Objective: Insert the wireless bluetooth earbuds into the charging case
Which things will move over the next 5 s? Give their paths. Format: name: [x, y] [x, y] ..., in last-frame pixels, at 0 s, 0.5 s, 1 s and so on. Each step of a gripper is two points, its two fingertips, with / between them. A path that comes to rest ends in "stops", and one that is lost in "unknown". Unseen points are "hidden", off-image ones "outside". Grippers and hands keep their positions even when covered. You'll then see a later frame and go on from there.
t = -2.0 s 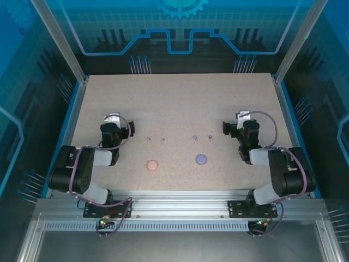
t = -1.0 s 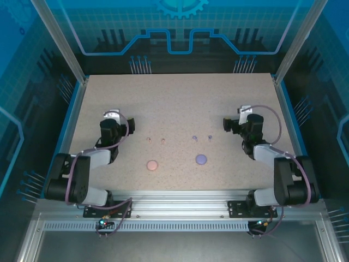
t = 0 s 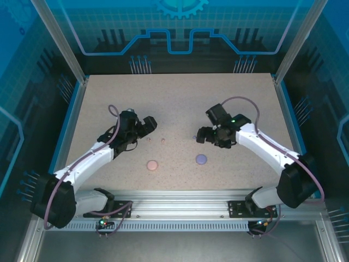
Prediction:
purple charging case: [201, 159] [201, 159] [201, 159] [201, 159] [201, 159] [201, 160] [200, 160] [200, 160] [201, 156] [202, 151] [199, 134]
robot's left gripper: [138, 132]/[153, 123] [145, 133]/[158, 122] [147, 131]/[160, 120] [148, 132]/[161, 121] [148, 131]/[161, 120] [149, 129]/[163, 118] [150, 129]/[163, 119] [150, 127]/[164, 117] [151, 128]/[165, 118] [152, 133]/[165, 123] [164, 135]/[175, 128]
robot's right gripper: [201, 139]/[219, 143] [196, 153]/[212, 157] [195, 154]/[209, 158] [194, 156]/[208, 160] [195, 157]/[207, 161] [196, 159]/[205, 162] [195, 159]/[207, 163] [196, 158]/[207, 162] [196, 158]/[205, 162] [198, 152]/[206, 155] [197, 129]/[204, 134]

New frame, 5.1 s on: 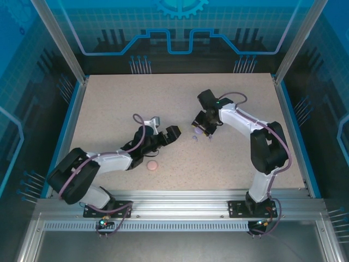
purple charging case: [198, 129] [195, 127] [194, 127] [194, 127] [194, 127] [194, 127] [193, 127] [192, 127] [188, 132] stops
robot's left gripper: [169, 135]/[180, 130] [182, 133]/[191, 129] [187, 133]/[194, 130] [190, 131]/[194, 129] [190, 131]/[194, 129] [191, 130]/[193, 129] [192, 129]/[194, 128] [189, 130]/[191, 129] [185, 134]/[187, 134] stops
robot's right gripper: [196, 127]/[202, 132] [191, 125]/[197, 131] [190, 125]/[196, 131] [190, 125]/[195, 131] [189, 125]/[195, 131] [190, 124]/[195, 130] [189, 119]/[199, 130] [206, 109]/[218, 120] [194, 125]/[204, 127] [189, 128]/[198, 129] [195, 132]/[204, 135]

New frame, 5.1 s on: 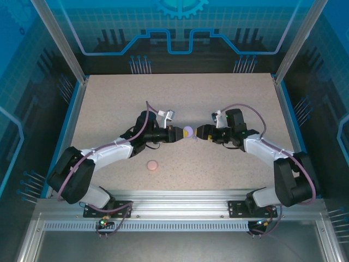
purple charging case: [188, 131] [188, 131] [188, 130] [188, 130] [189, 129] [190, 128] [190, 128] [191, 125] [192, 123] [192, 126] [191, 126]
robot's left gripper: [185, 134]/[186, 134] [185, 134]/[186, 134] [185, 133]/[186, 133] [185, 132]/[187, 132] [187, 132]/[188, 131] [188, 131]/[189, 131] [188, 131]/[189, 131] [187, 131]/[192, 130] [175, 116]/[187, 118] [180, 125]/[189, 127] [185, 126]/[191, 127]
robot's right gripper: [196, 133]/[204, 136] [196, 129]/[204, 130] [190, 132]/[198, 133] [194, 132]/[202, 135] [197, 130]/[201, 132] [193, 130]/[196, 131] [193, 130]/[194, 131] [194, 130]/[194, 130] [198, 121]/[198, 121] [196, 124]/[196, 124] [194, 126]/[194, 126]

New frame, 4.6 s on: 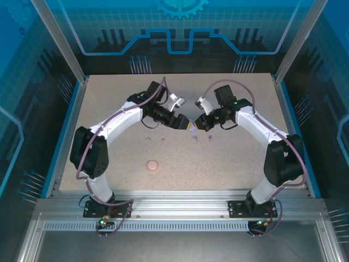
purple charging case: [191, 126] [191, 126] [191, 127] [191, 127] [191, 128] [190, 129] [178, 123] [174, 104] [167, 93] stops
robot's left gripper: [181, 126]/[190, 128] [185, 126]/[191, 127] [186, 127]/[191, 127] [187, 128]/[191, 128] [188, 129]/[191, 129] [189, 130]/[190, 130] [177, 124]/[179, 125] [174, 106]/[177, 108] [167, 96]/[170, 98] stops
robot's right gripper: [195, 125]/[195, 125] [194, 126]/[194, 126] [194, 126]/[194, 126] [194, 126]/[194, 126] [194, 126]/[194, 126] [193, 125]/[198, 123] [204, 114]/[214, 113] [195, 133]/[205, 132] [189, 134]/[198, 133] [191, 137]/[199, 135] [192, 139]/[199, 136]

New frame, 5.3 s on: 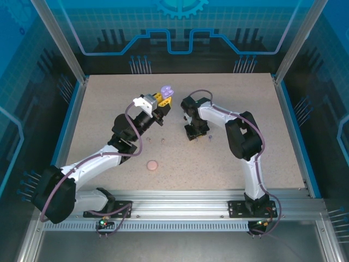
purple charging case: [167, 92] [167, 92] [167, 92] [168, 90] [175, 89] [181, 91] [183, 92] stops
purple earbud: [196, 139] [197, 139] [197, 139] hidden hidden [188, 87] [186, 89] [182, 92] stops
robot's left gripper: [166, 94]/[170, 97] [166, 95]/[170, 97] [167, 95]/[170, 98] [167, 91]/[170, 94] [174, 91]/[178, 95] [182, 94]/[185, 98] stops
robot's right gripper: [193, 139]/[198, 137] [193, 139]/[198, 137] [193, 138]/[196, 137] [194, 122]/[197, 121] [207, 93]/[210, 93] [198, 83]/[201, 81] [185, 88]/[188, 86] [182, 93]/[185, 91] [185, 92]/[188, 90] [183, 96]/[185, 94] [181, 99]/[193, 90]

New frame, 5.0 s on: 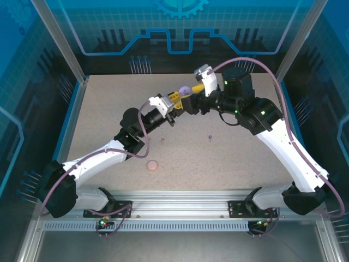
robot's right gripper: [182, 99]/[193, 90] [224, 88]/[238, 91] [214, 127]/[226, 131] [208, 129]/[217, 132] [207, 134]/[214, 135] [207, 136]/[215, 137] [208, 136]/[214, 137] [208, 136]/[211, 137] [209, 131]/[211, 132] [210, 118]/[213, 118] [218, 96]/[222, 97]

